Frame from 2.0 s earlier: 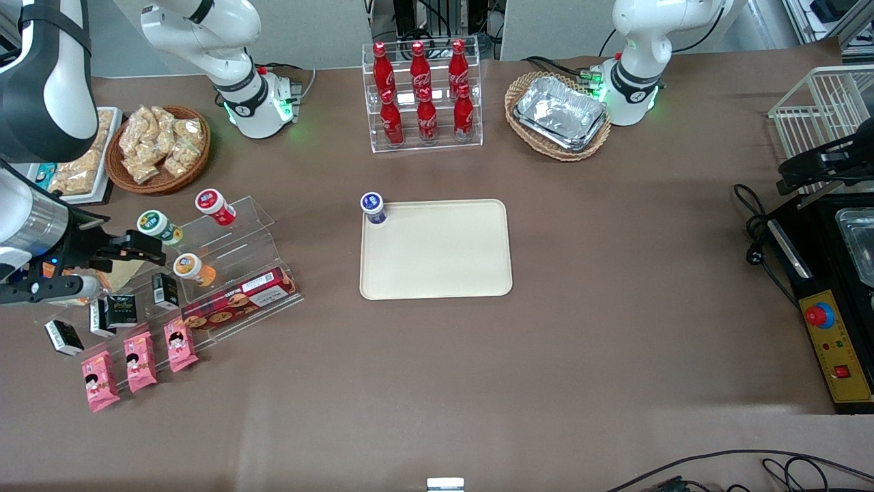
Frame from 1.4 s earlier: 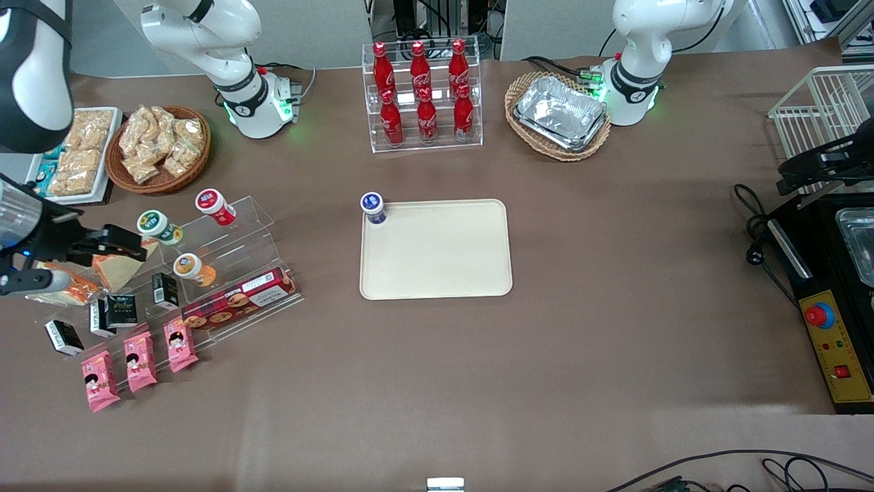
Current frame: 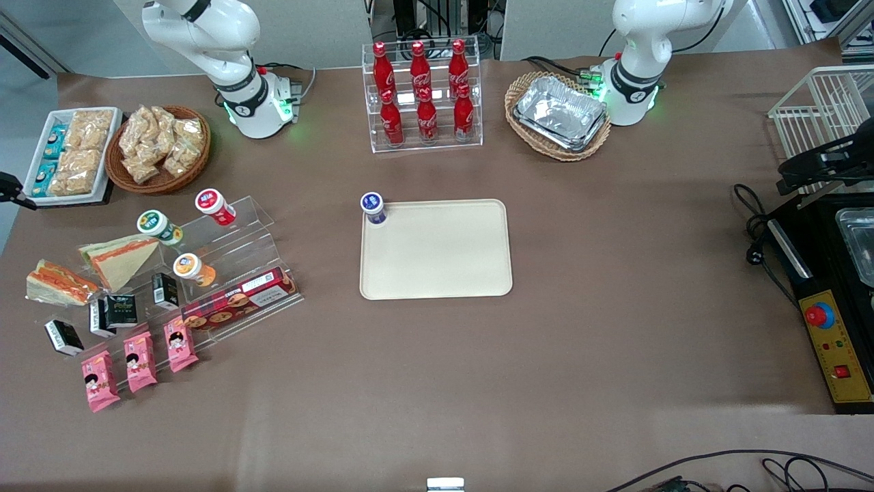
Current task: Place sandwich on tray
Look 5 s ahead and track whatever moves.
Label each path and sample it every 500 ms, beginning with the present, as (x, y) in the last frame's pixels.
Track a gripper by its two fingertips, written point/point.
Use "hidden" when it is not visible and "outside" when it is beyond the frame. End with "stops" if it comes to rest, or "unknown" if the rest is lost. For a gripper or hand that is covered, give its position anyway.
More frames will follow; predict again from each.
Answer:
wrapped triangular sandwich: (60, 284) (60, 284) (60, 284) (60, 284) (60, 284) (60, 284) (61, 285) (40, 282) (59, 271) (118, 254) (191, 237)
gripper: outside/(34, 208) outside/(19, 238) outside/(19, 257) (17, 290)/(36, 250) (31, 289)/(50, 250) (39, 291)/(58, 253) (51, 292)/(62, 269) (31, 285)/(36, 274) (4, 262)/(9, 252) (79, 254)/(83, 245) (184, 232)/(188, 222)

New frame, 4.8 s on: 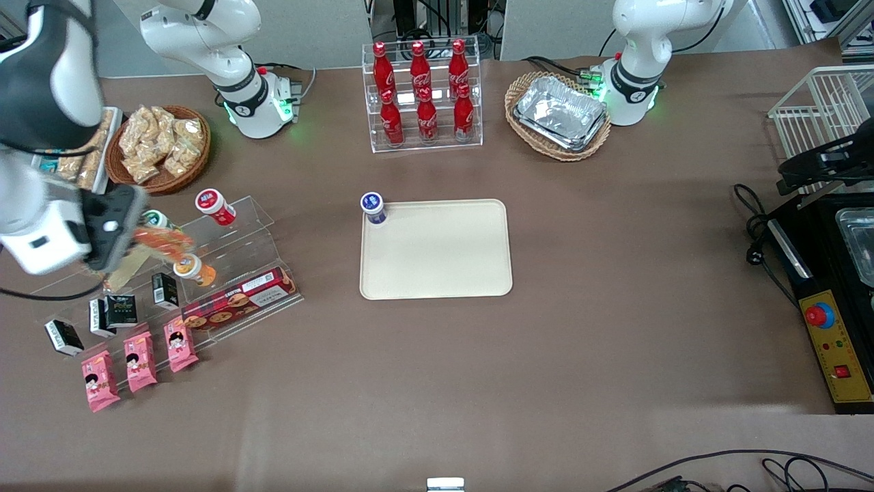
wrapped triangular sandwich: (156, 243) (253, 225) (340, 231) (386, 253) (405, 265) (421, 275) (430, 277) stops
gripper: (146, 241)/(150, 231) (245, 219)/(249, 210) (334, 223)/(337, 214) (395, 253)/(397, 245) (418, 271)/(420, 263) (428, 277)/(429, 268) (436, 285)/(439, 267) (430, 298)/(438, 265) (371, 305)/(390, 266) (266, 311)/(297, 272) (180, 301)/(217, 265)

